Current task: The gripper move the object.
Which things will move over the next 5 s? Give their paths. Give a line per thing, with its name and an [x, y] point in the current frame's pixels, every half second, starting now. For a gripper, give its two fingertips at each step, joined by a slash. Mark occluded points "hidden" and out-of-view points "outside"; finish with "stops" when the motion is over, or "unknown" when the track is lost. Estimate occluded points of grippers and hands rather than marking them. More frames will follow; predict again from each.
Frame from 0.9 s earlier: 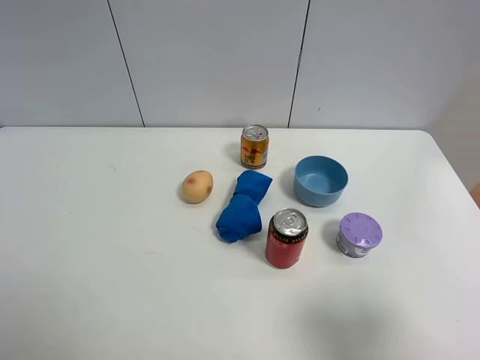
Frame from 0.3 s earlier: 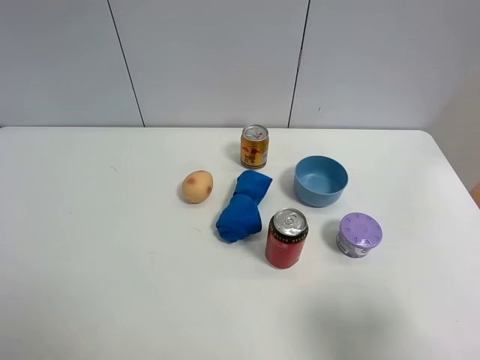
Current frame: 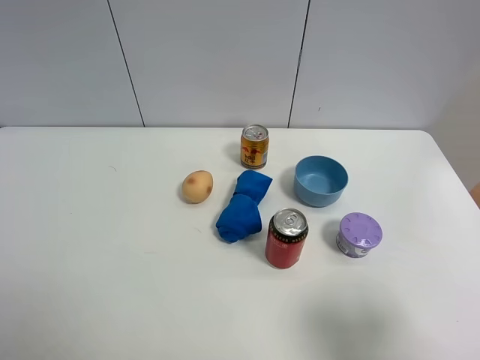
small cup with purple lid: [359, 235] [359, 235] [359, 235] [359, 235] [359, 235] [359, 235] [359, 235] [365, 221] [318, 213] [229, 209] [161, 214]
black robot gripper: outside outside outside outside [358, 199]/[415, 197] [348, 223]/[403, 217] [341, 237]/[391, 231] [347, 224]/[387, 217] [300, 218]/[336, 207] [211, 218]/[246, 202] [143, 227]/[177, 206]

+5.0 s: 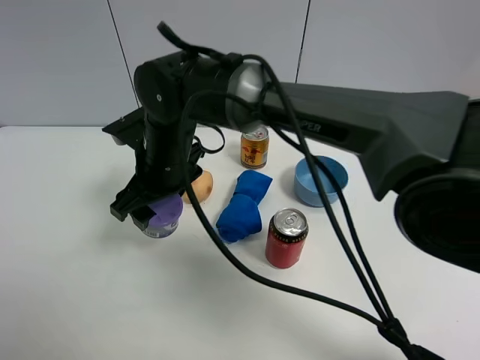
small cup with purple lid: [161, 214] [164, 226] [167, 234] stops
black robot gripper: [143, 227]/[177, 206] [148, 240]/[180, 218] [153, 248]/[184, 225] [138, 223]/[177, 193] [118, 90]/[188, 49] outside outside outside outside outside outside

